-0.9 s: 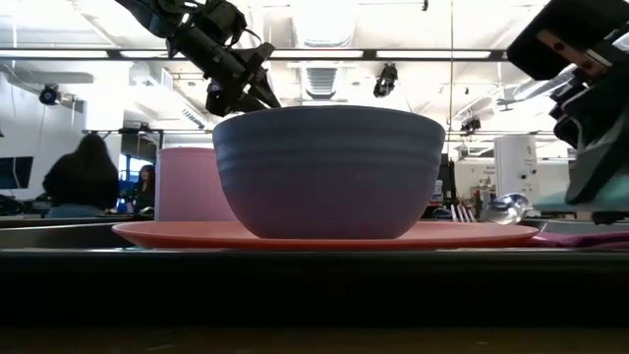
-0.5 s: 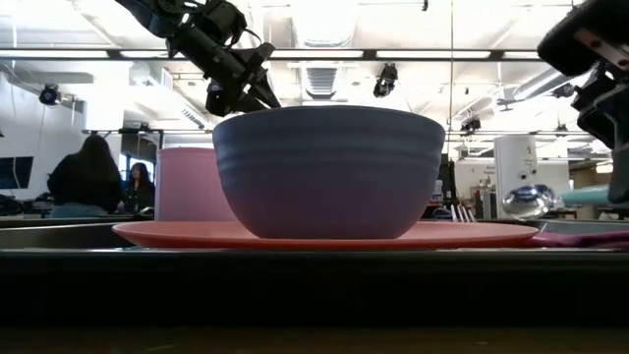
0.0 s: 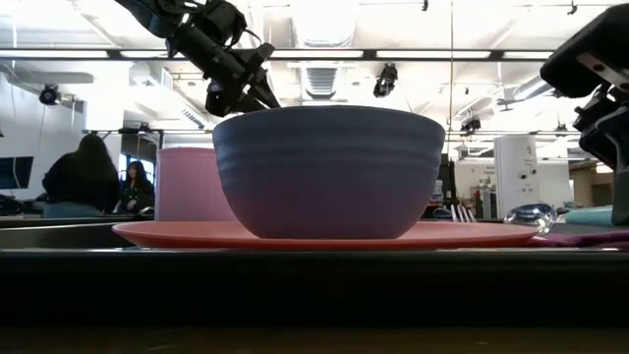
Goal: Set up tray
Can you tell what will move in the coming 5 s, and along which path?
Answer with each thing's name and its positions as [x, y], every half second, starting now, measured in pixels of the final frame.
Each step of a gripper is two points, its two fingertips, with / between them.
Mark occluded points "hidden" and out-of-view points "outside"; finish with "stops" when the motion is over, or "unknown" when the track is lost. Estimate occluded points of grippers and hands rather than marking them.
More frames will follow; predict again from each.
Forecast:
metal spoon with teal handle: [576, 217] [584, 231] stops
metal fork: [466, 217] [473, 217] [483, 217] [488, 217] stops
robot's left gripper: [271, 113]/[276, 107] [271, 113]/[276, 107] [271, 113]/[276, 107] [269, 115]/[274, 109] [274, 102]/[278, 94] [256, 78]/[260, 70] outside [192, 31]/[185, 17] [165, 19]/[156, 6] [176, 45]/[169, 30] [145, 10]/outside
robot's right gripper: outside outside outside [577, 133]/[603, 148] [419, 20]/[422, 30] outside outside outside outside [528, 11]/[518, 20] [510, 59]/[502, 67]

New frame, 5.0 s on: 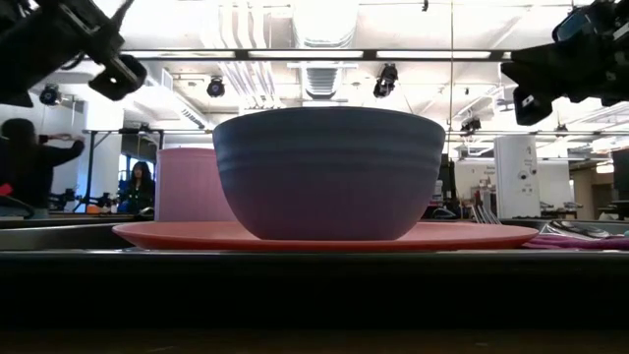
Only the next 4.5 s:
robot's left gripper: [145, 10]/outside outside [143, 13]/outside [164, 71]/[155, 53] [168, 123]/[162, 106] [163, 160]/[160, 143] stops

